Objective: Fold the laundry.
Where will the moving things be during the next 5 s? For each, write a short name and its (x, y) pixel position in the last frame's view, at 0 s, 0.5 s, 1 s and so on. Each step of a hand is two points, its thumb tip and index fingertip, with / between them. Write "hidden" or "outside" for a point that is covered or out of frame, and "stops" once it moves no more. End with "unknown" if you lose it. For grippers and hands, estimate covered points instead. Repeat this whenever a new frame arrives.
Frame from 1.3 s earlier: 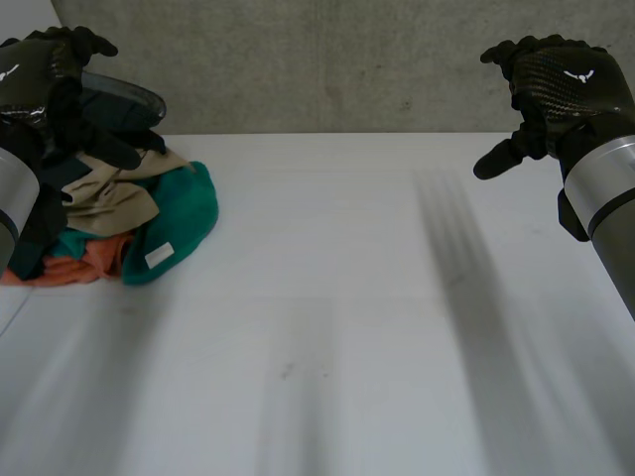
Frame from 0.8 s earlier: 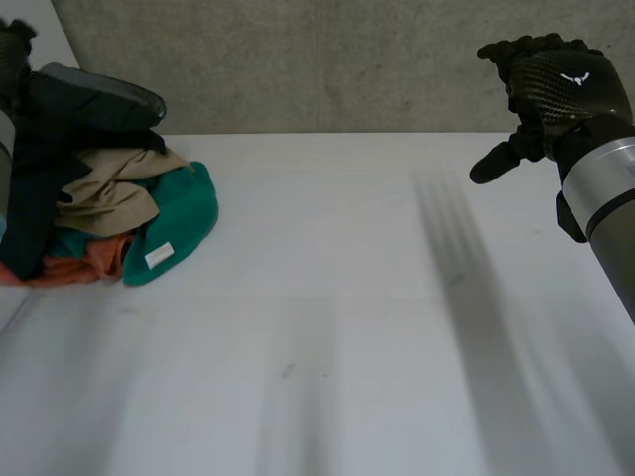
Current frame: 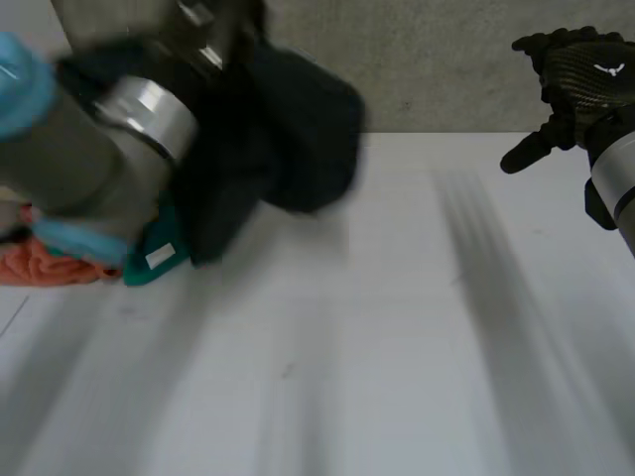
dark navy shorts: (233, 139) (316, 241) (364, 265) (382, 217) (345, 233) (312, 252) (306, 248) (344, 202) (336, 116) (332, 106) (330, 235)
left robot hand: (241, 61)/(261, 38) (266, 205)/(288, 173) (276, 224)/(299, 190) (273, 128)/(296, 97) (253, 134)/(272, 65) (264, 227)/(277, 144) (299, 328)/(308, 278) (234, 174)/(242, 145) outside outside (236, 155)/(253, 127)
right robot hand: (505, 168)/(514, 46) (455, 242)/(442, 179) (444, 226)/(421, 191) (468, 125)/(445, 91) (415, 153)/(391, 78) (376, 232)/(351, 152) (377, 299)/(359, 261) (477, 170)/(458, 141) outside outside (471, 164)/(449, 135)

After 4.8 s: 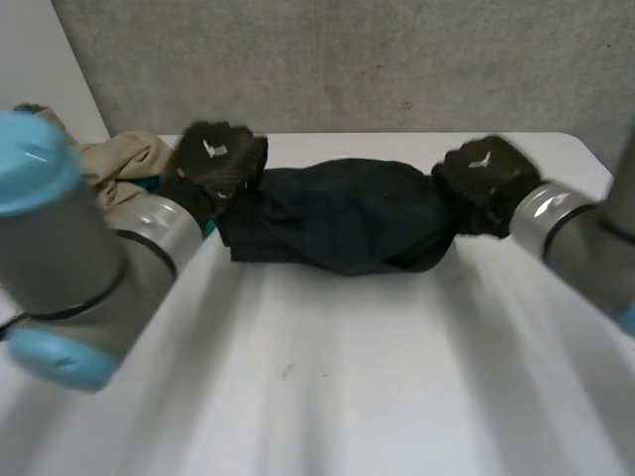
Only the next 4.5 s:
dark navy shorts: (342, 215) (303, 278) (329, 288) (329, 288) (329, 288) (339, 278) (349, 268) (358, 261) stops
left robot hand: (248, 198)/(262, 169) (210, 64)/(233, 38) (257, 128)/(266, 34) (224, 236)/(241, 154) (216, 435)/(250, 342) (234, 349)/(260, 280) (251, 263)/(269, 218) (266, 191)/(279, 154) (271, 175)/(293, 81) (277, 213)/(294, 158)
right robot hand: (456, 206)/(437, 178) (501, 74)/(476, 42) (414, 164)/(392, 81) (482, 257)/(447, 198) (470, 360)/(429, 300) (477, 306)/(444, 260) (484, 253)/(459, 220) (488, 209)/(467, 182) (476, 203)/(446, 154) (478, 293)/(466, 265)

